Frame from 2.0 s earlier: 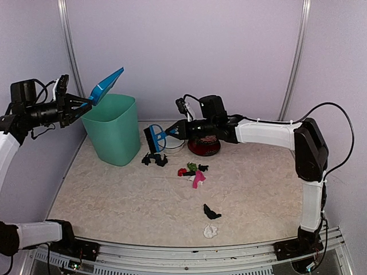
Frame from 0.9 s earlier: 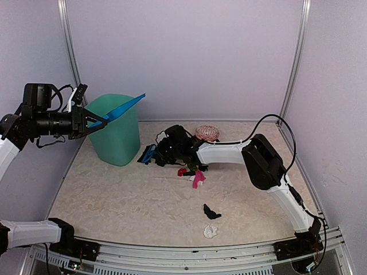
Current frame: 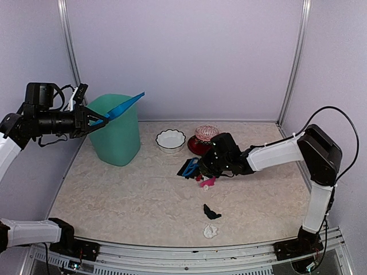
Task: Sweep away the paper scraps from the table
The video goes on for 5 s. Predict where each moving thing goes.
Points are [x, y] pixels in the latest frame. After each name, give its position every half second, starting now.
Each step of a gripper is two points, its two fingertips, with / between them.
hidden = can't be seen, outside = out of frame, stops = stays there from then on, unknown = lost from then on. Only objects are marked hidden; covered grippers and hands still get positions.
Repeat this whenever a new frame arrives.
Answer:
blue dustpan: [119, 109] [130, 109] [151, 113] [178, 143] [180, 201] [172, 216] [169, 214] [166, 210] [163, 206] [174, 197] [185, 189]
blue hand brush: [192, 167] [209, 158] [223, 156] [238, 162] [246, 161] [225, 175] [222, 174] [219, 173] [217, 171] [222, 166] [224, 163]
large black paper scrap: [195, 173] [203, 174] stops
green paper scrap: [204, 170] [215, 171] [217, 171] [217, 171] [217, 171] hidden hidden hidden hidden hidden [217, 171]
red paper scrap: [199, 178] [212, 180] [214, 180] [214, 180] [214, 180] hidden hidden hidden hidden hidden [214, 181]
pink paper scrap: [208, 182] [219, 187] stops
small white paper scrap: [206, 184] [213, 188] stops
curved black paper scrap: [211, 213] [211, 213] [211, 213] [211, 213] [211, 213] [211, 213] [214, 208] [217, 203] [220, 198] stops
crumpled white paper scrap: [210, 231] [210, 231] [210, 231] [210, 231] [210, 231] [210, 231] [212, 221] [214, 210] [217, 199] stops
robot's left gripper: [106, 123]/[107, 121] [115, 121]/[117, 120] [137, 125]/[139, 124] [163, 154]/[167, 155] [162, 211]/[166, 214] [157, 224]/[160, 227] [145, 214]/[148, 216] [142, 212]/[146, 214] [148, 214]/[152, 216] [166, 206]/[169, 209] [173, 191]/[176, 193]
robot's right gripper: [200, 163]/[201, 164] [221, 154]/[221, 155] [232, 150]/[233, 150] [247, 157]/[248, 157] [251, 156]/[252, 155] [232, 164]/[233, 164] [222, 216]/[222, 216] [220, 203]/[220, 202] [221, 167]/[222, 166] [234, 148]/[234, 148] [223, 160]/[223, 160]

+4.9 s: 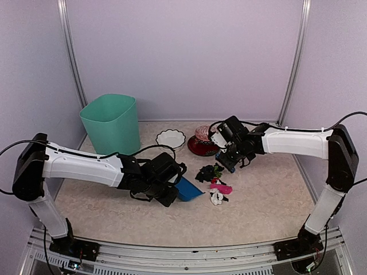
blue dustpan: [183, 189] [190, 187] [189, 190] [184, 197] [183, 204] [187, 208] [190, 207] [191, 205] [189, 198] [183, 186] [172, 166]
blue hand brush: [227, 162] [214, 168] [201, 173] [219, 170] [229, 178] [223, 190] [212, 193] [208, 195] [214, 186] [227, 176] [238, 172]
large black paper scrap: [205, 174] [200, 174] [188, 180] [185, 189] [184, 198] [187, 201] [188, 201] [187, 199] [184, 195] [179, 185] [169, 165]
green paper scrap: [217, 171] hidden [197, 185] [193, 191] [193, 199] [196, 202] [195, 204] [193, 204] [192, 198] [188, 185] [177, 164]
red paper scrap: [214, 180] [214, 182] [207, 187] [204, 192] [203, 194] [201, 194] [197, 198] [194, 199] [192, 193] [187, 179] [177, 158]
small black paper scrap: [220, 168] [208, 176] [194, 190] [191, 198] [190, 206] [193, 210] [193, 211] [194, 209] [192, 204] [186, 191] [176, 170]
pink paper scrap: [221, 188] [223, 188] [217, 190] [214, 190] [213, 190] [209, 190] [195, 185] hidden hidden [204, 184] [203, 182]
small white paper scrap: [215, 188] [216, 188] [212, 190] [209, 192] [208, 192] [205, 192] [198, 192] [193, 194] [193, 188] [191, 175] [180, 152]
curved black paper scrap: [220, 197] [220, 197] [216, 197] [215, 197] [215, 197] [213, 198] [205, 201] [202, 201] [204, 196] [203, 183] [193, 160]
crumpled white paper scrap: [217, 198] [217, 198] [216, 199] [217, 199] [217, 199] [216, 200] [212, 206] [210, 214] [209, 217] stops
robot's left gripper: [171, 195]/[174, 197] [176, 192]/[179, 194] [176, 197]/[179, 199] [169, 203]/[172, 205] [169, 213]/[172, 215] [171, 216]/[173, 219] [175, 214]/[178, 216] [178, 213]/[180, 215] [175, 210]/[177, 212] [172, 198]/[175, 200] [160, 180]/[164, 182]
robot's right gripper: [226, 158]/[226, 157] [215, 162]/[215, 162] [203, 167]/[203, 167] [220, 154]/[221, 154] [230, 176]/[231, 176] [221, 184]/[222, 184] [210, 190]/[211, 190] [205, 191]/[206, 191] [211, 185]/[211, 185] [228, 167]/[229, 167] [242, 167]/[243, 167]

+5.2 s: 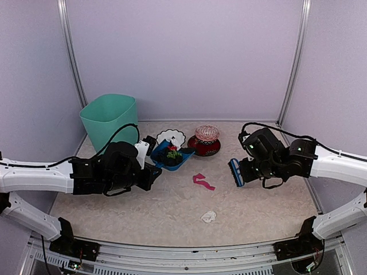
blue dustpan: [169, 156] [149, 116] [128, 98] [116, 101] [112, 99] [108, 83] [116, 81] [130, 107] [138, 131] [145, 163] [160, 203]
blue hand brush: [238, 172] [233, 169] [231, 167] [230, 167] [231, 169] [232, 171] [232, 171] [225, 165] [209, 169] [210, 185] [228, 178]
large black paper scrap: [165, 156] [147, 116] [125, 96] [112, 102] [103, 107] hidden hidden hidden hidden hidden hidden
green paper scrap: [173, 154] [153, 112] [128, 90] hidden hidden hidden hidden hidden hidden hidden hidden
red paper scrap: [173, 148] [151, 106] [124, 88] hidden hidden hidden hidden hidden hidden hidden hidden
small black paper scrap: [173, 161] [153, 119] [130, 96] hidden hidden hidden hidden hidden hidden hidden hidden
pink paper scrap: [203, 182] [203, 182] [203, 182] [203, 182] [203, 182] [203, 182] [203, 182] [203, 182] [203, 182] [200, 199] [200, 201]
small white paper scrap: [175, 143] [155, 102] [126, 85] hidden hidden hidden hidden hidden hidden hidden hidden
curved black paper scrap: [188, 151] [170, 107] [143, 86] [124, 102] hidden hidden hidden hidden hidden hidden hidden
robot's left gripper: [156, 170]/[160, 171] [138, 129]/[142, 130] [117, 110]/[121, 109] [103, 111]/[105, 109] [107, 110]/[106, 107] [101, 97]/[100, 94] [107, 100]/[107, 97] [118, 123]/[119, 122] [124, 145]/[126, 144] [130, 170]/[132, 170] [142, 209]/[145, 210]
robot's right gripper: [242, 167]/[243, 167] [238, 164]/[238, 164] [235, 162]/[236, 162] [234, 162]/[235, 162] [235, 165]/[236, 165] [236, 166]/[237, 166] [236, 166]/[236, 166] [228, 161]/[228, 161] [211, 167]/[211, 166] [205, 190]/[205, 189] [232, 173]/[233, 172]

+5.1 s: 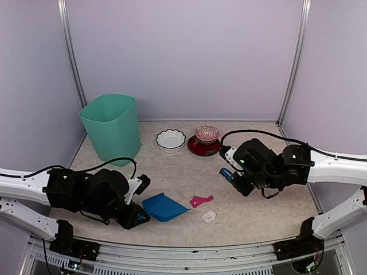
blue dustpan: [162, 208] [171, 224] [184, 224] [189, 221] [183, 214] [176, 177] [160, 126] [140, 99] [123, 93] [118, 87] [106, 82]
blue hand brush: [231, 177] [227, 193] [206, 202] [195, 206] [222, 187] [238, 177] [238, 173] [234, 173] stops
pink paper scrap: [200, 201] [199, 201] [192, 206] [183, 216] [175, 211] [167, 174] [152, 125] [141, 101] hidden [114, 109] hidden
crumpled white paper scrap: [209, 217] [208, 217] [205, 218] [193, 225] [189, 218] [185, 178] [168, 127] [153, 104] hidden hidden hidden
robot's left gripper: [145, 217]/[149, 219] [153, 233]/[156, 235] [167, 232]/[170, 235] [170, 231]/[173, 234] [167, 225]/[170, 228] [163, 190]/[166, 192] [149, 135]/[153, 136] [125, 107]/[128, 106] [114, 106]/[115, 103] [114, 105]/[113, 102] [100, 98]/[98, 95]
robot's right gripper: [235, 176]/[235, 176] [227, 189]/[228, 189] [203, 198]/[204, 197] [196, 200]/[197, 199] [226, 182]/[227, 182] [247, 174]/[248, 174] [242, 168]/[243, 168] [237, 166]/[238, 166] stops

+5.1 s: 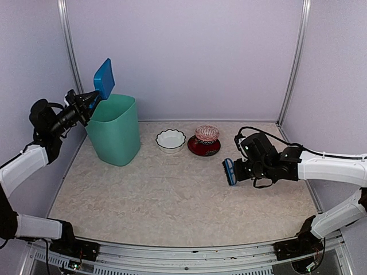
blue dustpan: [103, 81] [127, 108] [153, 140] [167, 163] [175, 176] [179, 180] [179, 183] stops
blue hand brush: [232, 171] [223, 173] [213, 178] [210, 184] stops
robot's left gripper: [100, 96]/[98, 93] [112, 109]/[113, 107] [143, 157]/[147, 156] [156, 177]/[160, 177] [164, 185]/[168, 186] [172, 186]/[177, 186] [165, 178]/[189, 179] [138, 164]/[161, 163] [98, 163]/[117, 156] [66, 158]/[84, 147] [71, 158]/[91, 152]
robot's right gripper: [236, 167]/[236, 167] [235, 159]/[235, 159] [223, 174]/[223, 175] [218, 178]/[225, 183] [235, 173]/[252, 178] [245, 166]/[264, 170] [245, 165]/[266, 166] [257, 157]/[279, 155] [271, 152]/[292, 150] [269, 148]/[288, 145] [268, 152]/[287, 148]

